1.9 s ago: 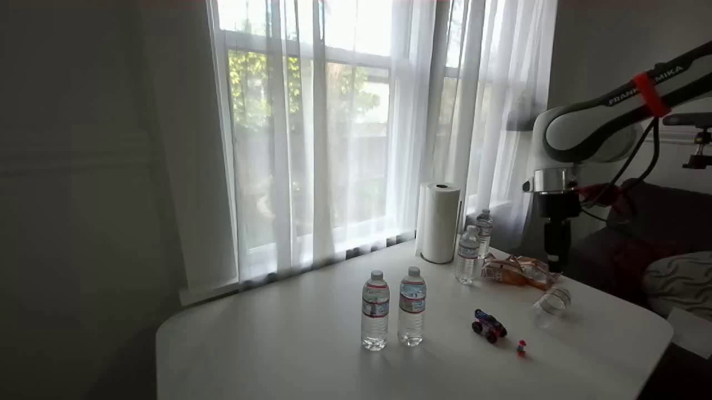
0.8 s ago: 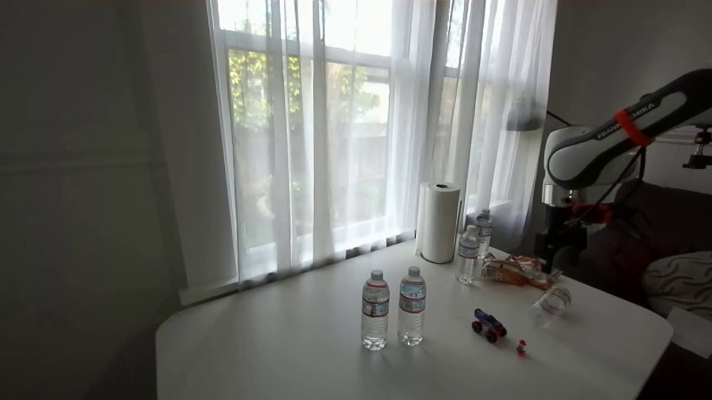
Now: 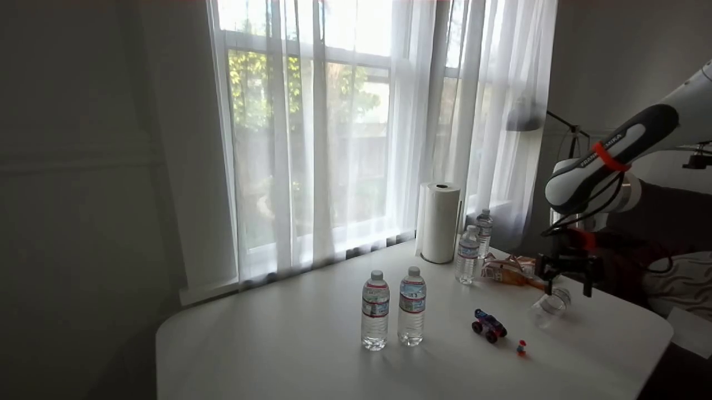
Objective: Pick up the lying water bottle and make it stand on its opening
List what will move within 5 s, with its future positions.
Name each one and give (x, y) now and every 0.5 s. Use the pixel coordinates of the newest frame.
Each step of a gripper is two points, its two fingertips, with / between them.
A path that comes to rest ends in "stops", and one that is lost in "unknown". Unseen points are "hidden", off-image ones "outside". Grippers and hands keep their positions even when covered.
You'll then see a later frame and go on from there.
clear plastic water bottle: (552, 304) (553, 305) (553, 305) (554, 306) (556, 305) (554, 304) (555, 299) (558, 295) (561, 291) (563, 288) (563, 284)
gripper: (587, 296)/(551, 295) (575, 299)/(539, 295) (572, 305)/(535, 300) (576, 310)/(538, 304) (570, 313)/(542, 308) (568, 312)/(540, 307) (567, 308)/(543, 302) (571, 302)/(546, 295) (577, 295)/(551, 287) (580, 293)/(555, 283) (581, 289)/(555, 278)

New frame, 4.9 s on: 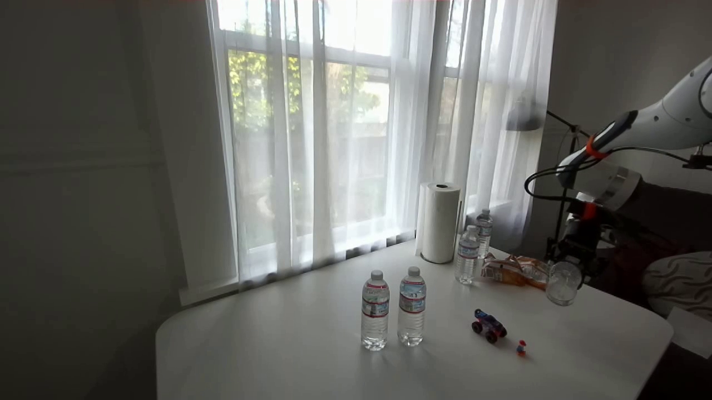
clear plastic water bottle: (563, 284) (562, 282) (560, 282) (557, 282) (555, 284) (551, 286) stops

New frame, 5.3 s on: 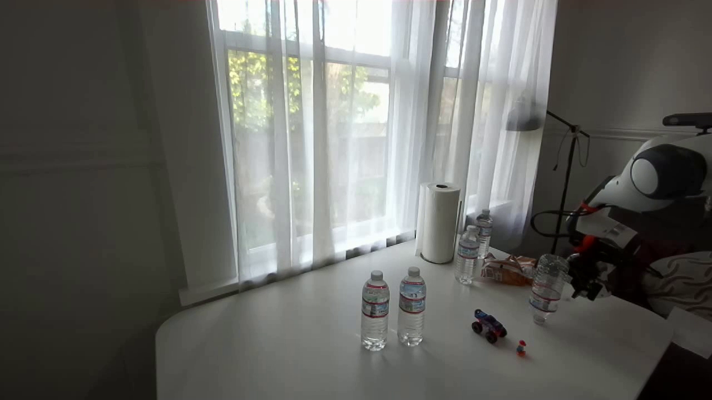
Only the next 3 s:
gripper: (576, 296)/(541, 277) (577, 293)/(542, 274) (585, 286)/(550, 268) (591, 269)/(555, 253) (584, 256)/(548, 244) (585, 239)/(549, 231) (582, 229)/(548, 223)

